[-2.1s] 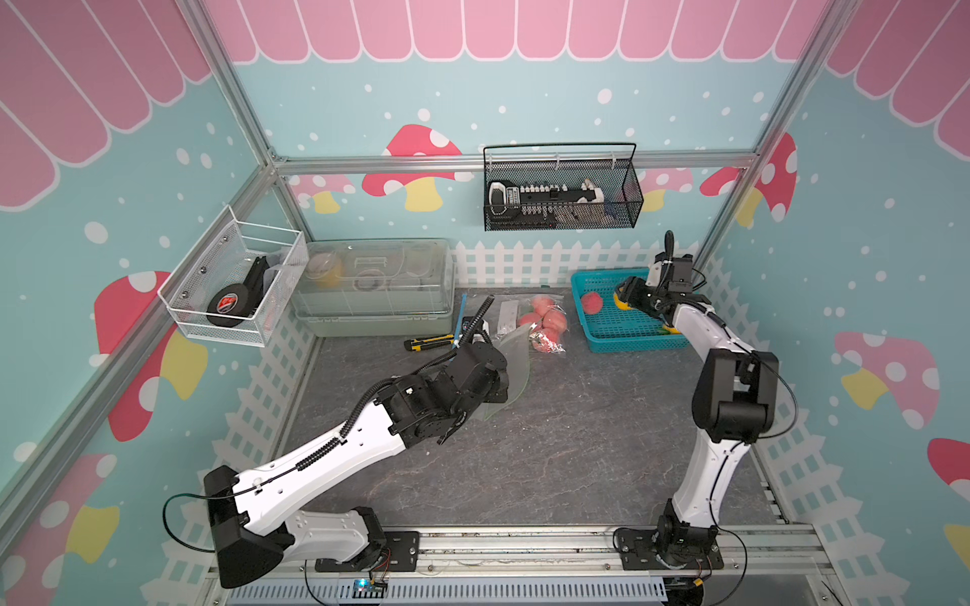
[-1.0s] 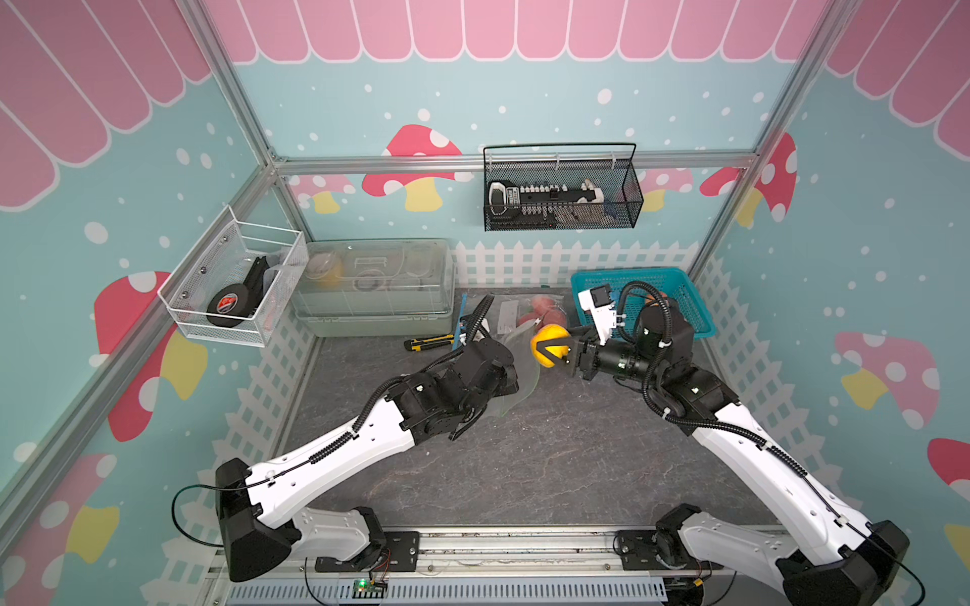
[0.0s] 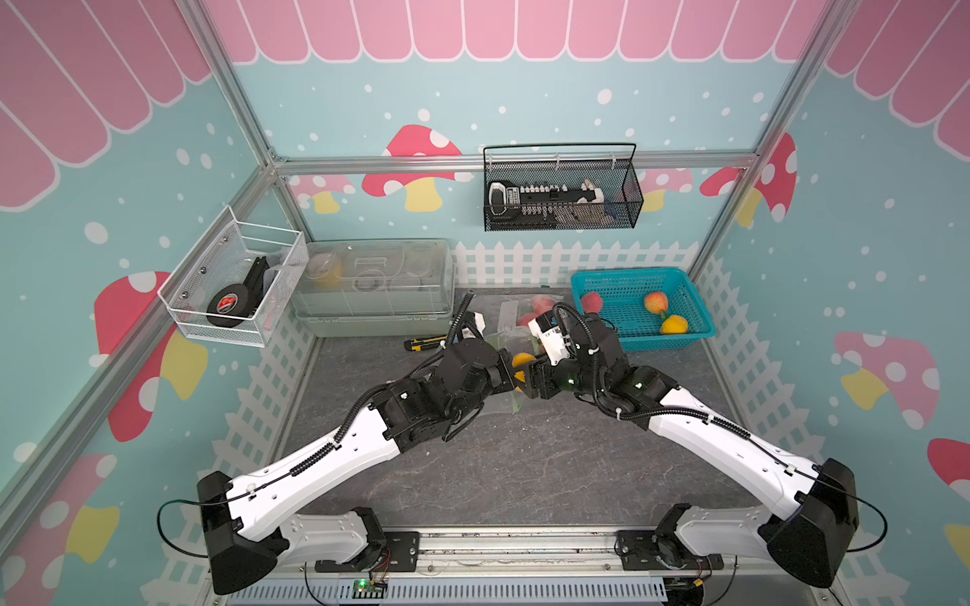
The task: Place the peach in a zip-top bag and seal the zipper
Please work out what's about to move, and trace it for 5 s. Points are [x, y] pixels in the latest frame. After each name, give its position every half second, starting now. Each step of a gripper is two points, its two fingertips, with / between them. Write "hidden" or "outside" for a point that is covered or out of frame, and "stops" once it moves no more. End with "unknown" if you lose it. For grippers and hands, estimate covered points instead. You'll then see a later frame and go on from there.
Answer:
yellow peach: [523, 368] [495, 395] [492, 394] [487, 396] [482, 398] stops
pink peach: [591, 303] [591, 303] [591, 303] [591, 303] [591, 303] [591, 303] [591, 303] [592, 303] [590, 308] [576, 322] [562, 335]
robot's left gripper: [510, 357]/[512, 356] [509, 357]/[510, 357] [494, 360]/[495, 360] [484, 360]/[485, 360] [484, 361]/[485, 361] [485, 361]/[486, 361] [485, 361]/[486, 361] [483, 361]/[485, 361] [482, 363]/[484, 363] [482, 363]/[483, 363] [491, 363]/[492, 363]
robot's right gripper: [508, 373]/[528, 363] [512, 368]/[535, 354] [573, 329]/[606, 322] [607, 318]/[637, 319] [604, 299]/[626, 308] [593, 288]/[612, 299] [586, 291]/[603, 303] [585, 292]/[597, 302] [599, 288]/[610, 297] [617, 296]/[628, 305] [584, 310]/[596, 313]

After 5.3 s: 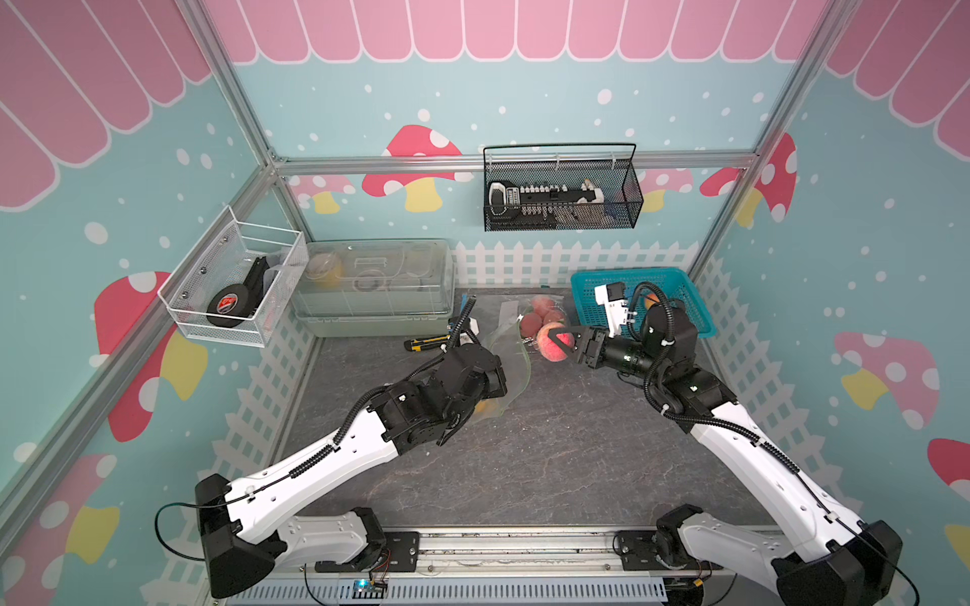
pink peach: [555, 342] [528, 359] [503, 386] [500, 391] [505, 381] [501, 377] stops
yellow peach with green leaf: hidden [674, 324] [674, 324] [674, 324] hidden [674, 324] [674, 324] [671, 324] [666, 324] [658, 323] [657, 313]
robot's right gripper: [550, 332]/[562, 332] [513, 353]/[528, 349] [506, 360]/[529, 351] [535, 341]/[563, 333] [610, 315]/[645, 318] [650, 306]/[682, 314] [662, 304]/[691, 312] [661, 310]/[689, 317] [657, 319]/[683, 325] [649, 320]/[670, 326] [650, 300]/[670, 310]

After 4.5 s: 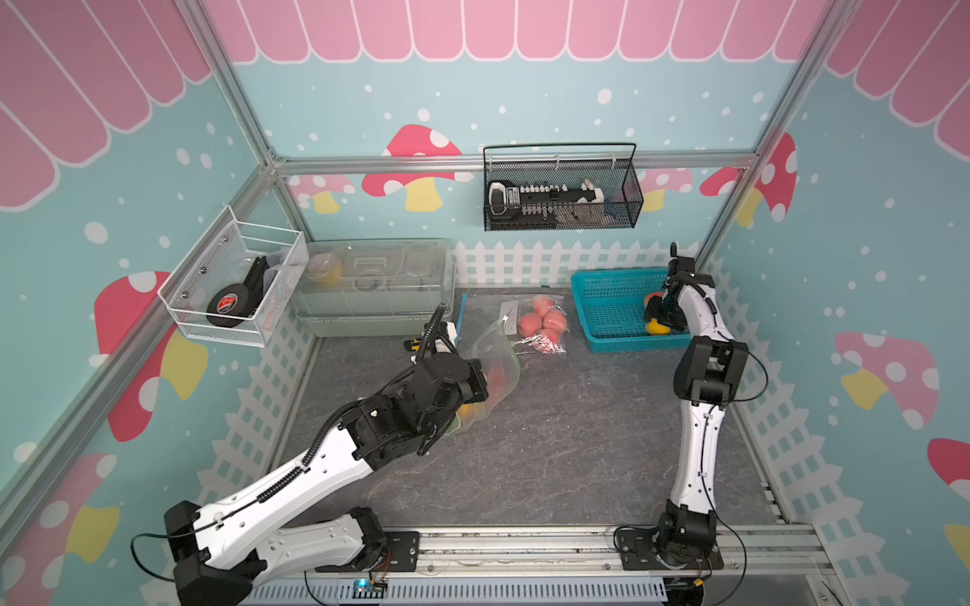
pink peach: [494, 376] [494, 376] [495, 379] [499, 379] [497, 384] [492, 395] [486, 405] stops
yellow peach with green leaf: [658, 323] [657, 313] [637, 323] [574, 338] [533, 356] [523, 368] [513, 381] [483, 397] [491, 389] [499, 382] [501, 381]
robot's right gripper: [649, 320]/[670, 326] [650, 300]/[670, 310] [634, 315]/[652, 324] [565, 330]/[581, 330] [506, 358]/[522, 351] [503, 363]/[522, 355] [502, 367]/[526, 356] [511, 356]/[537, 344] [596, 313]/[633, 311] [626, 305]/[660, 307] [636, 293]/[666, 297]

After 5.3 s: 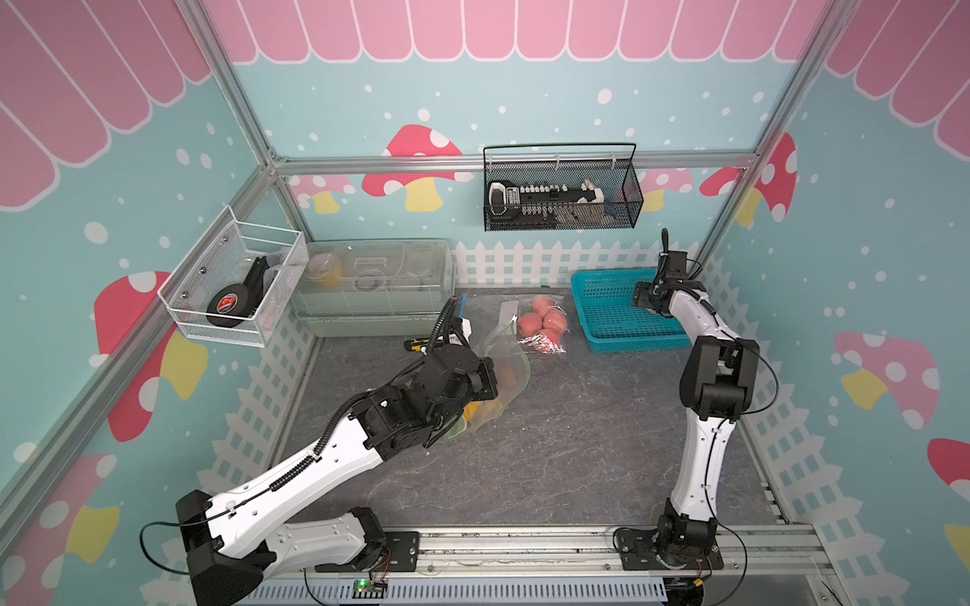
orange-red peach: [656, 303] [656, 303] [655, 302] [653, 302] [655, 305] [652, 311] [619, 326] [565, 344] [524, 361] [510, 368] [483, 394]
robot's right gripper: [639, 297]/[667, 303] [643, 298]/[670, 305] [643, 297]/[668, 306] [644, 295]/[663, 304] [643, 299]/[662, 308] [645, 309]/[664, 319] [610, 317]/[631, 321] [551, 353]/[568, 347] [509, 369]/[524, 357] [499, 379]/[516, 366] [496, 384]/[518, 365]

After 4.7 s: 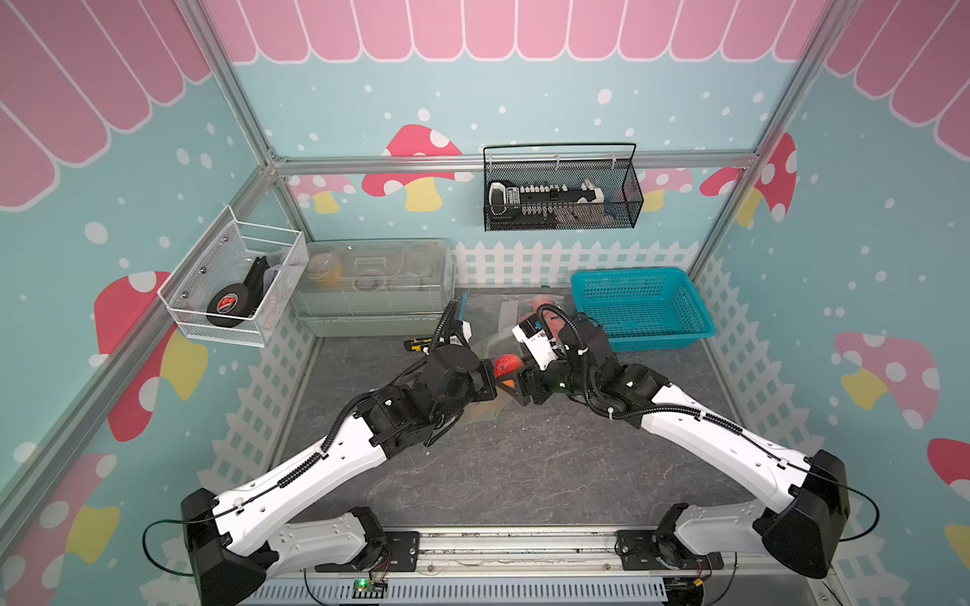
yellow peach: hidden hidden [479, 421] [480, 424] [479, 426] [479, 426] [482, 428] [493, 426] stops
pink peach: [483, 406] [487, 408] [494, 412] [495, 421] [494, 423] [494, 423] [497, 418] [511, 411] [521, 417] stops
yellow peach with green leaf: [491, 389] [491, 391] [488, 389] [494, 402] [491, 403] [491, 403] [494, 405] [507, 405] [515, 412] stops
orange-red peach: [508, 370] [467, 411] [483, 432] [478, 443] stops
clear zip-top bag with green zipper: [490, 383] [490, 386] [490, 392] [485, 404] [484, 405] [483, 405] [480, 406] [484, 406] [490, 407] stops
robot's left gripper: [491, 366]/[493, 366] [492, 367]/[493, 367] [478, 369]/[479, 369] [471, 388]/[473, 388] [469, 391]/[470, 391] [469, 391]/[470, 391] [467, 391]/[468, 391] [451, 369]/[471, 373] [502, 342]/[523, 355] [526, 347]/[540, 363] [534, 358]/[540, 367]
robot's right gripper: [497, 381]/[517, 365] [499, 379]/[522, 359] [549, 348]/[575, 328] [539, 366]/[548, 340] [524, 356]/[524, 334] [513, 361]/[510, 342] [511, 355]/[510, 353] [525, 356]/[525, 355] [535, 368]/[536, 367] stops

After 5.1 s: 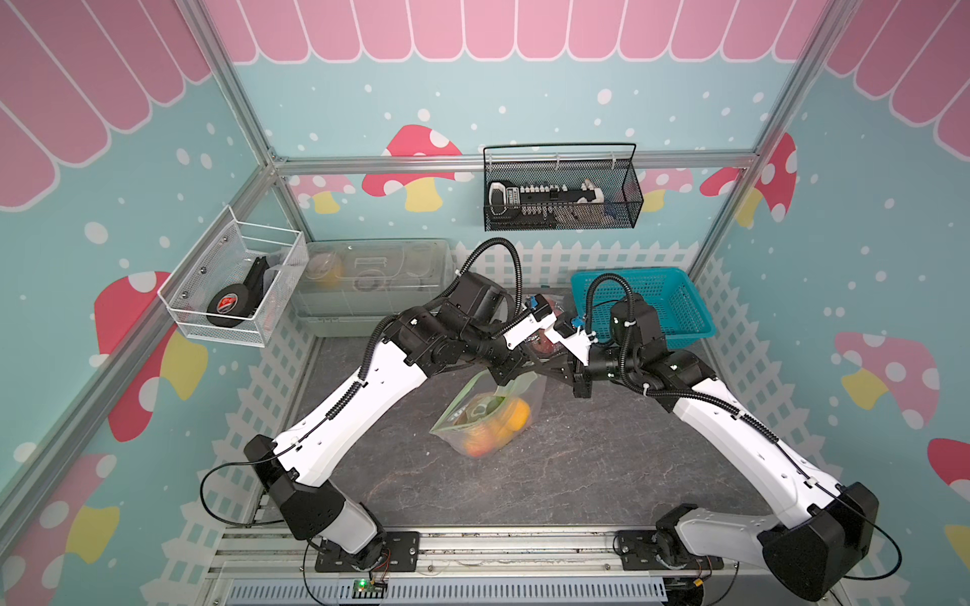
yellow peach: [496, 432] [496, 432] [496, 430] [503, 428] [507, 426] [516, 425] [520, 421] stops
pink peach: [517, 418] [517, 418] [519, 417] [526, 416] [531, 414] [540, 413] [543, 410] stops
yellow peach with green leaf: [514, 414] [514, 414] [511, 410] [517, 406] [522, 403] [531, 401] [535, 398] stops
orange-red peach: [476, 441] [476, 441] [475, 436] [480, 431] [484, 427] [494, 426] [499, 423] stops
clear zip-top bag with green zipper: [490, 412] [490, 412] [488, 407] [494, 401] [499, 397] [510, 394] [517, 391] stops
robot's left gripper: [535, 360]/[539, 366] [536, 362]/[537, 364] [530, 360]/[531, 362] [521, 359]/[523, 361] [514, 360]/[516, 361] [508, 361]/[509, 363] [502, 367]/[503, 368] [491, 372]/[493, 374] [482, 379]/[484, 381] [476, 381]/[477, 383] [471, 380]/[478, 388]
robot's right gripper: [535, 369]/[535, 368] [534, 367]/[535, 366] [537, 362]/[537, 361] [545, 353]/[545, 352] [554, 350]/[554, 349] [563, 346]/[563, 345] [573, 344]/[573, 343] stops

